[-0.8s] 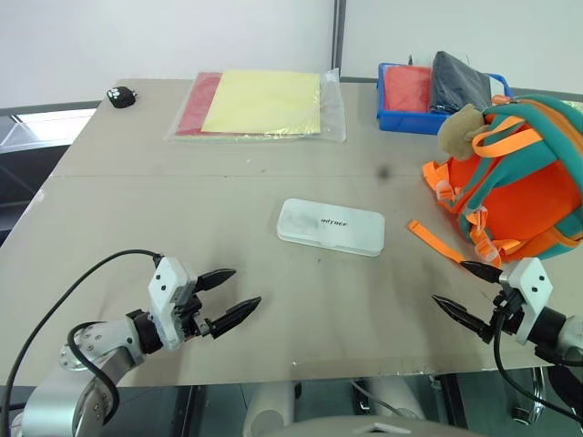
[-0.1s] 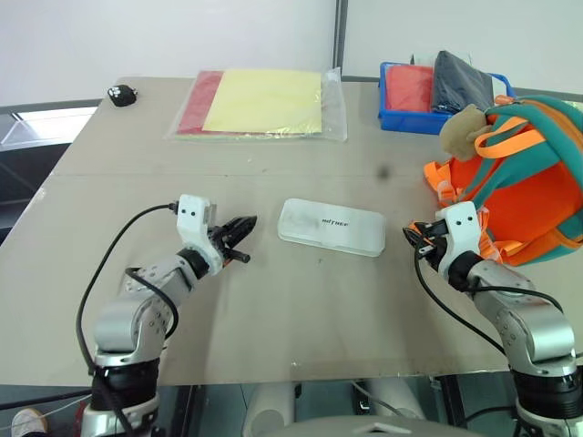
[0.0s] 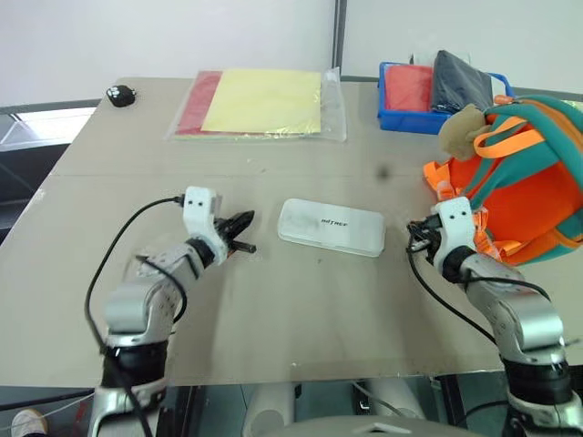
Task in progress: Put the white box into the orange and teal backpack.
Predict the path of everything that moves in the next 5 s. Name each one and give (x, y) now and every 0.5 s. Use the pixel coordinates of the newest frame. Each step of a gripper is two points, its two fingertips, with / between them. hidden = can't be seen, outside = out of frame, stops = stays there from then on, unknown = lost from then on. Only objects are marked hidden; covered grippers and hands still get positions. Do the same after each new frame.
white box: (331, 227) (327, 237) (324, 250) (312, 258) (307, 252) (312, 230) (318, 209) (302, 195) (237, 162) (202, 139) (208, 132)
orange and teal backpack: (521, 178) (521, 178) (521, 178) (521, 178) (521, 178) (521, 178) (523, 177) (506, 170) (429, 173) (369, 175) (371, 174)
beige plush keychain: (463, 132) (463, 132) (463, 132) (463, 132) (463, 132) (463, 132) (468, 128) (457, 128) (377, 167) (317, 196) (328, 200)
left gripper: (254, 211)/(250, 213) (277, 237)/(272, 234) (254, 267)/(247, 268) (271, 266)/(262, 269) (295, 252)/(285, 257) (304, 231)/(294, 237) (310, 210)/(301, 216) (296, 197)/(287, 204) (233, 168)/(226, 176) (200, 152)/(192, 162) (200, 146)/(191, 157)
right gripper: (406, 226)/(413, 222) (374, 230)/(378, 226) (374, 230)/(377, 226) (363, 236)/(366, 232) (362, 237)/(365, 232) (400, 221)/(428, 213) (455, 189)/(493, 178) (467, 158)/(476, 152) (408, 176)/(415, 172) (364, 189)/(371, 187) (367, 183)/(373, 181)

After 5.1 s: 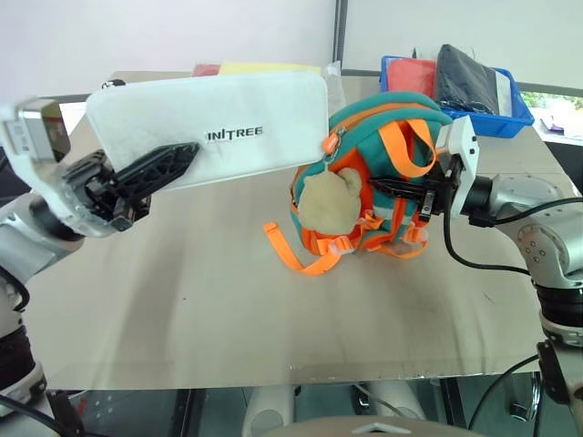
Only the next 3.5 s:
white box: (210, 131) (229, 155) (271, 182) hidden hidden hidden hidden hidden
orange and teal backpack: (372, 174) (374, 174) (376, 176) (372, 173) (369, 169) (367, 168) (359, 159) (375, 152)
beige plush keychain: (330, 201) (333, 201) (330, 210) (307, 199) (317, 186) (330, 181) (270, 180) (287, 205)
left gripper: (200, 145)/(191, 157) (221, 170)/(213, 176) (266, 198)/(258, 197) (335, 152)/(329, 150) (299, 188)/(290, 181) (320, 186)/(309, 184) (261, 179)/(253, 183) (282, 207)/(275, 210)
right gripper: (367, 181)/(373, 180) (370, 188)/(377, 186) (366, 197)/(373, 193) (353, 183)/(361, 182) (356, 178)/(362, 176) (363, 175)/(368, 171) (388, 141)/(394, 137) (417, 131)/(423, 127)

